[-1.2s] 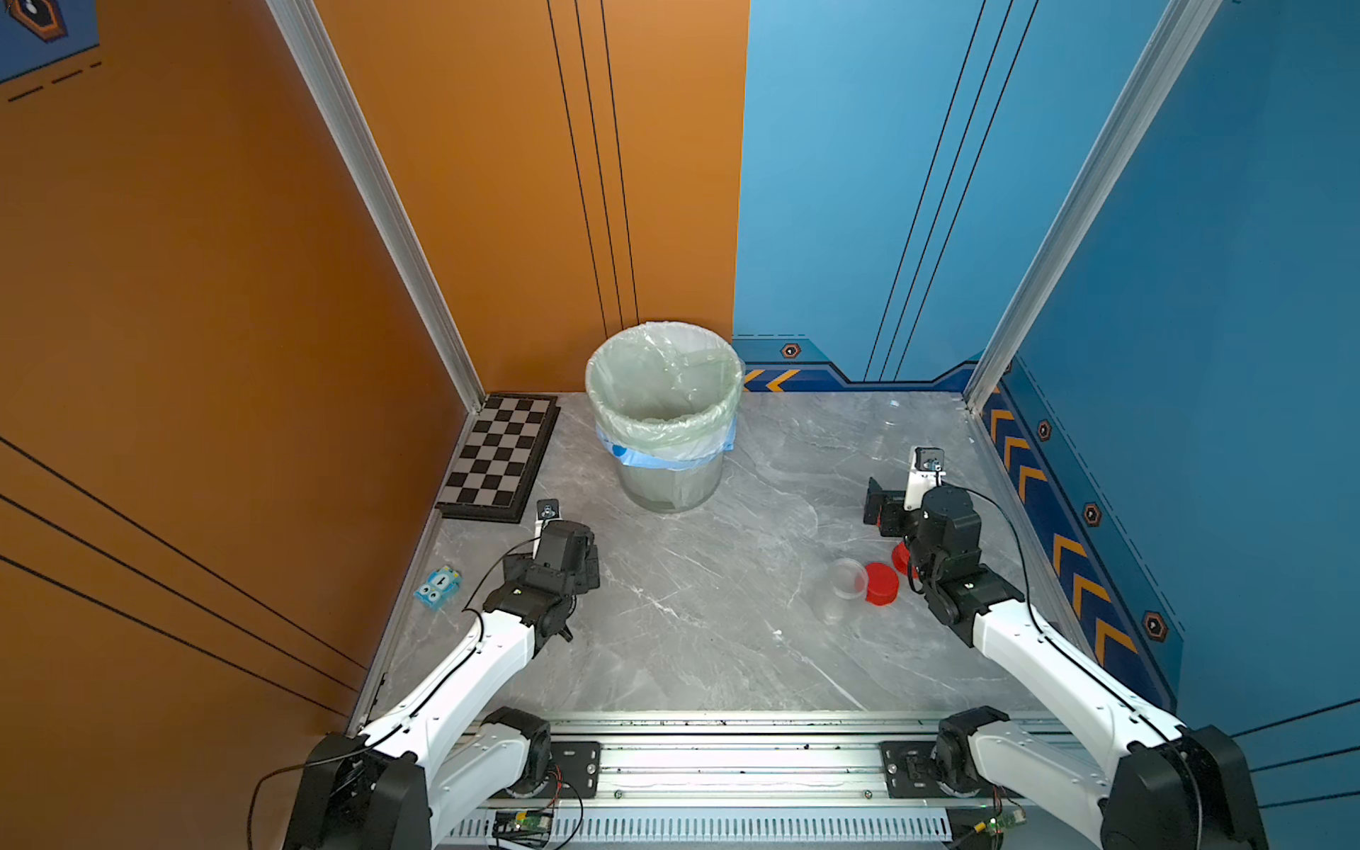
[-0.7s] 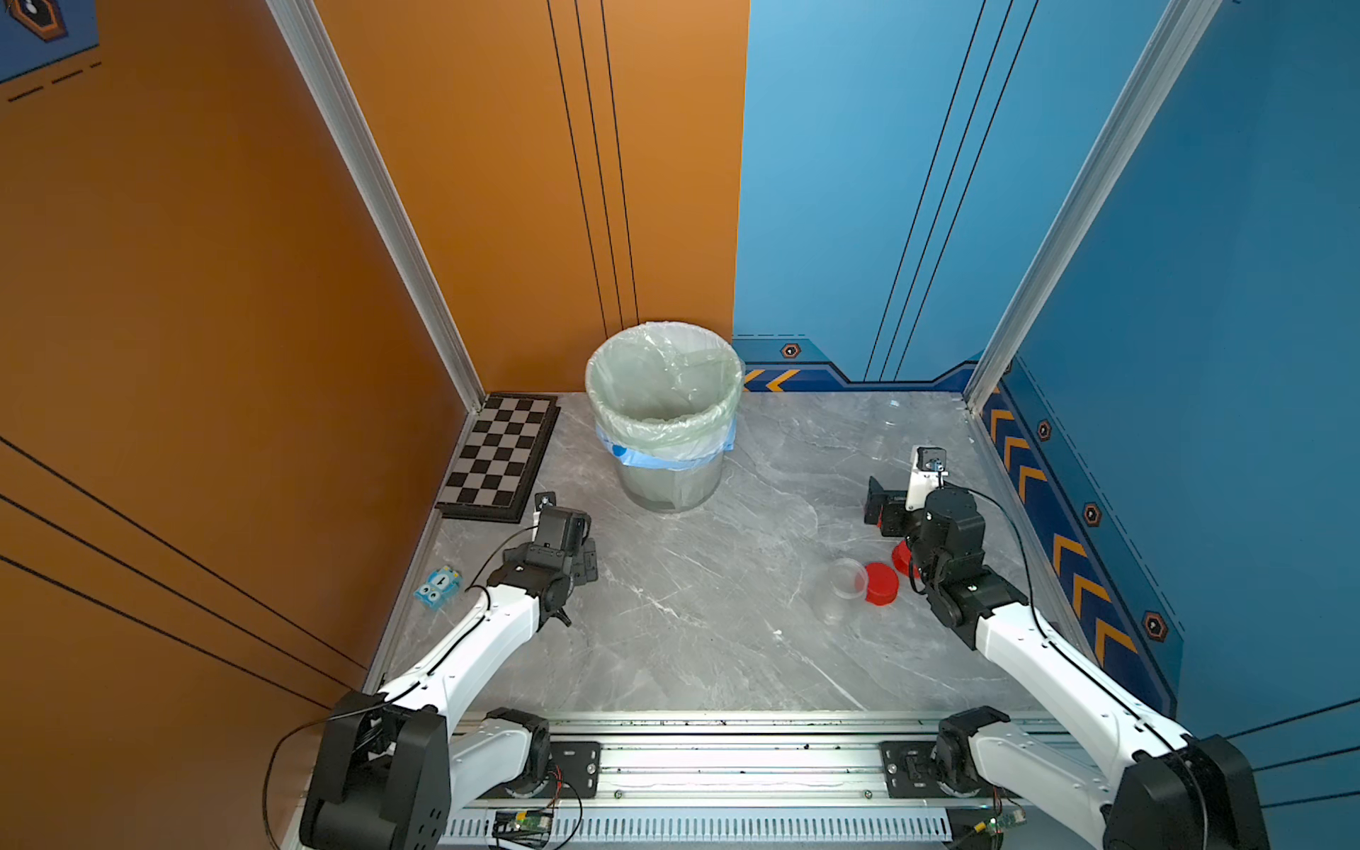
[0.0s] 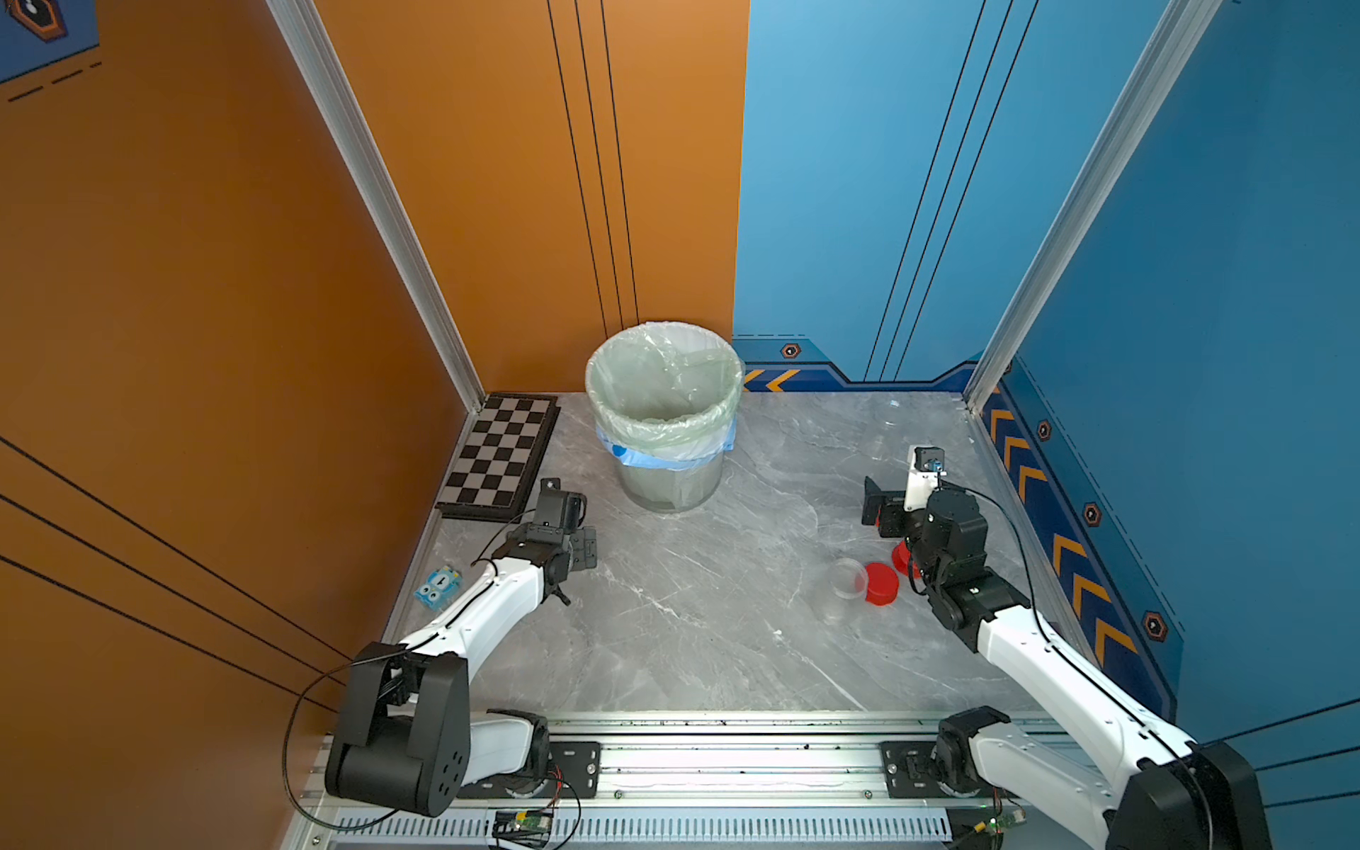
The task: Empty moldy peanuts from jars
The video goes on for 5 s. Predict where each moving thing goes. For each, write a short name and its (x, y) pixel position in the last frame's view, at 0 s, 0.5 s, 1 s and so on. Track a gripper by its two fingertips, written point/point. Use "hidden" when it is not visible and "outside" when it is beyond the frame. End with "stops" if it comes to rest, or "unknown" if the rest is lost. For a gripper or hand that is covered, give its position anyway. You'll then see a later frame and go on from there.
robot's left gripper: (524, 547)/(579, 543) (523, 523)/(577, 519) (528, 518)/(582, 516) (529, 514)/(582, 512) (532, 504)/(585, 504) (534, 500)/(585, 500) (532, 505)/(584, 503) (529, 508)/(582, 505) (531, 514)/(583, 511) stops
robot's right gripper: (868, 479)/(927, 478) (868, 479)/(927, 478) (865, 480)/(925, 479) (863, 483)/(922, 481) (879, 510)/(936, 515) (890, 503)/(947, 512) stops

